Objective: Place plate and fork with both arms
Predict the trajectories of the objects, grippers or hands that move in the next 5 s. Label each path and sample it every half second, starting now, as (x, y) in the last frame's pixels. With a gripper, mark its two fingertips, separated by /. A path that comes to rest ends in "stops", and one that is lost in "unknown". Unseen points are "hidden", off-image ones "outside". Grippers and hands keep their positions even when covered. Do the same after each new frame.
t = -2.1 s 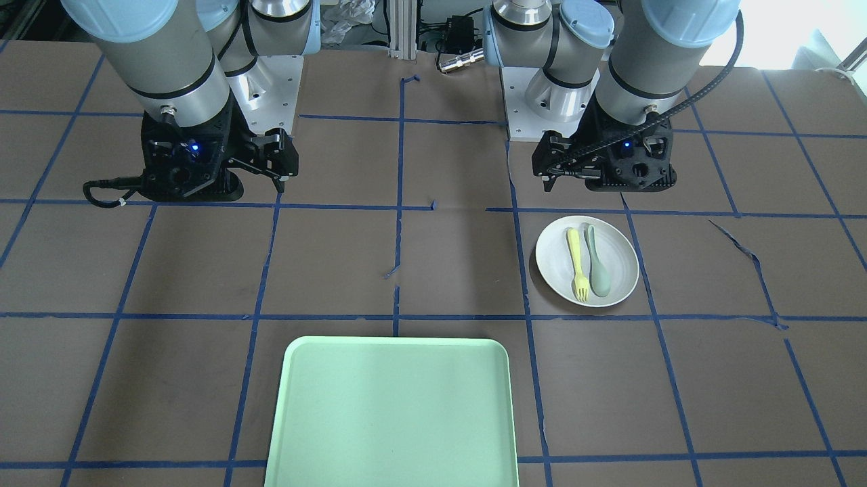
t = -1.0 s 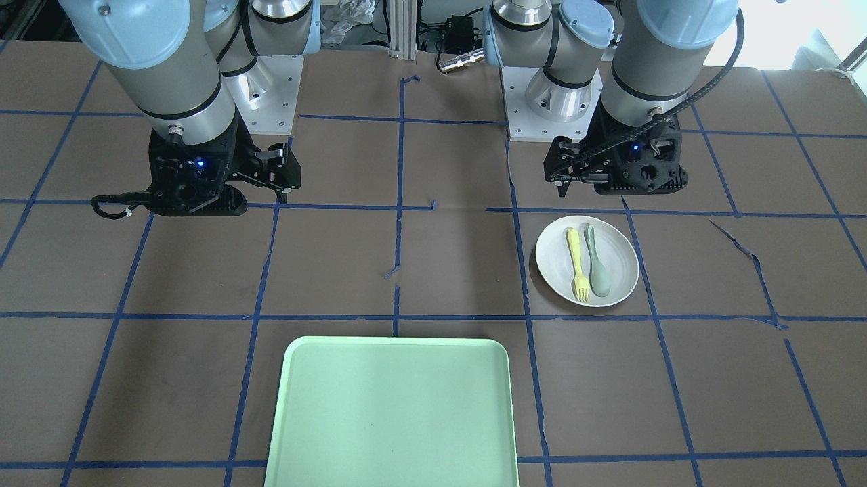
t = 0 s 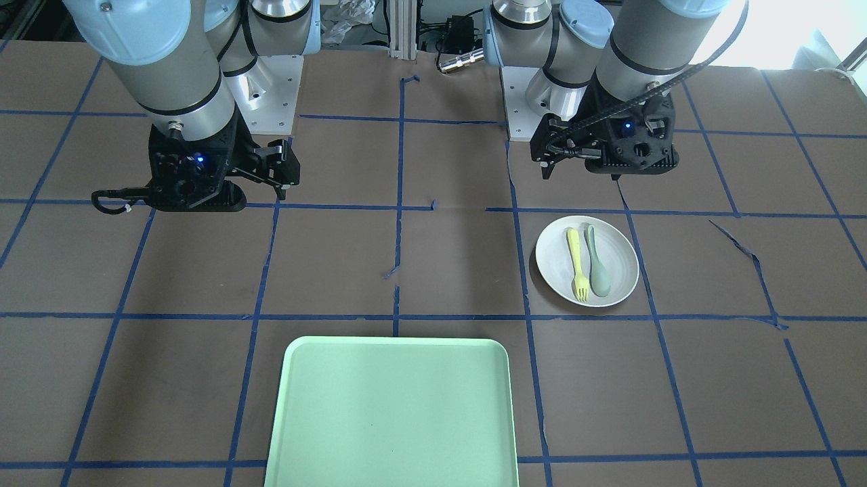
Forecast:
white round plate: (587, 261) (587, 261) (587, 261) (587, 261) (587, 261) (587, 261) (587, 261) (588, 261) (589, 260) (585, 268) (575, 286)
yellow plastic fork: (577, 264) (577, 264) (577, 264) (577, 264) (577, 264) (577, 264) (577, 264) (578, 263) (579, 263) (575, 271) (565, 290)
pale green spoon: (596, 262) (596, 262) (596, 262) (596, 262) (596, 262) (596, 262) (596, 262) (597, 262) (598, 261) (595, 269) (585, 286)
robot's left gripper: (609, 176)/(547, 176) (609, 173)/(547, 172) (609, 171)/(547, 170) (658, 194)/(600, 197) (698, 220)/(650, 226) (678, 237)/(635, 241) (657, 245)/(619, 247) (657, 245)/(624, 244) (640, 246)/(619, 246) (629, 249)/(626, 248) (643, 257)/(641, 257)

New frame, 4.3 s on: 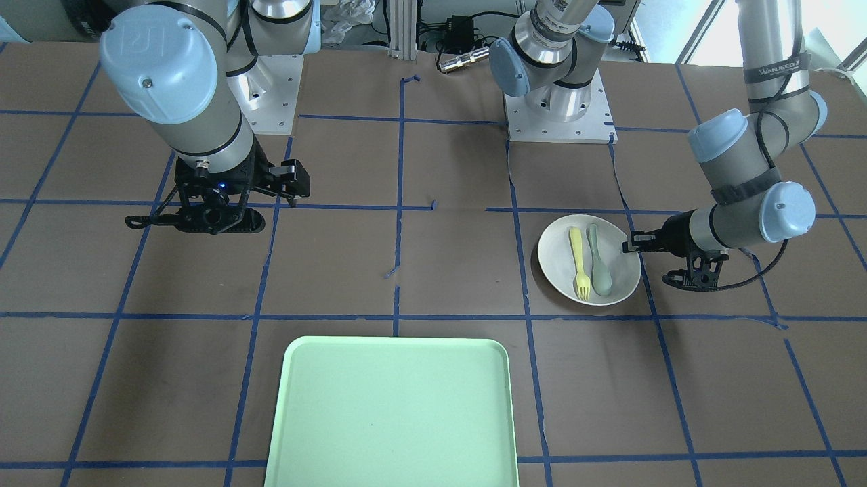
white round plate: (589, 260) (579, 278) (570, 297) (560, 316) (495, 352) (428, 388) (391, 407) stops
yellow plastic fork: (580, 262) (570, 282) (559, 301) (549, 320) (486, 355) (421, 390) (385, 408) stops
pale green spoon: (599, 261) (589, 278) (580, 296) (571, 313) (507, 348) (440, 384) (404, 403) stops
robot's left gripper: (633, 248)/(622, 247) (636, 253)/(633, 253) (650, 261)/(648, 261) (606, 291)/(605, 291) (519, 355)/(517, 356) (462, 388)/(460, 388) (443, 382)/(439, 383) (477, 383)/(441, 387) (581, 332)/(525, 333) (626, 272)/(566, 272) (620, 258)/(562, 259)
robot's right gripper: (292, 200)/(229, 200) (289, 201)/(226, 200) (288, 201)/(225, 200) (286, 199)/(223, 198) (285, 198)/(221, 197) (286, 199)/(223, 198) (287, 202)/(223, 201) (288, 228)/(223, 226) (304, 294)/(241, 292) (345, 359)/(300, 359) (375, 388)/(340, 389)

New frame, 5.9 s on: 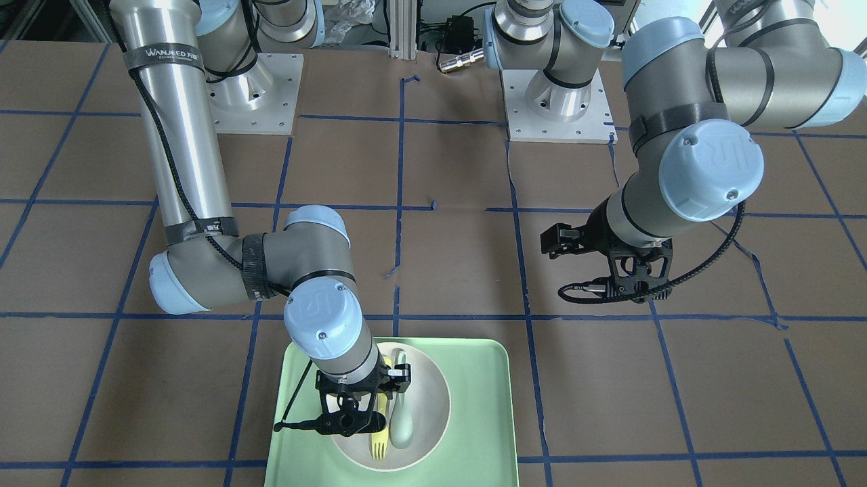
yellow plastic fork: (381, 407) (381, 409) (380, 410) (358, 412) (335, 414) (318, 416) (305, 418) (293, 419) stops
robot's left gripper: (610, 253)/(553, 253) (610, 253)/(554, 253) (612, 253)/(556, 254) (614, 254)/(557, 255) (614, 256)/(558, 256) (612, 255)/(556, 255) (608, 253)/(553, 253) (609, 250)/(554, 251) (619, 231)/(560, 233) (601, 210)/(541, 213) (585, 204)/(524, 206)
robot's right gripper: (389, 392)/(360, 393) (392, 390)/(363, 392) (382, 390)/(373, 391) (375, 386)/(370, 386) (331, 388)/(325, 387) (318, 395)/(312, 395) (310, 397)/(302, 397) (326, 389)/(278, 387) (323, 317)/(262, 316) (268, 196)/(199, 197) (284, 150)/(214, 152)

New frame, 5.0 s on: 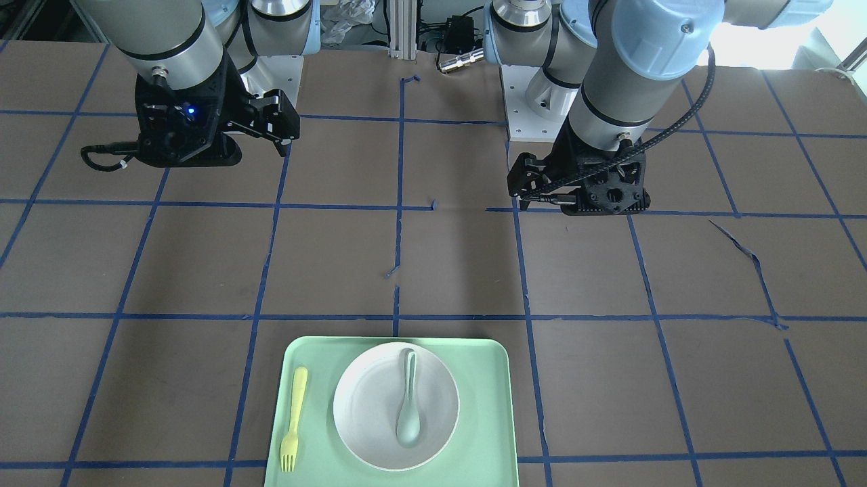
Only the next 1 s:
robot's right gripper: (283, 151)/(213, 152) (290, 162)/(221, 165) (288, 180)/(219, 182)

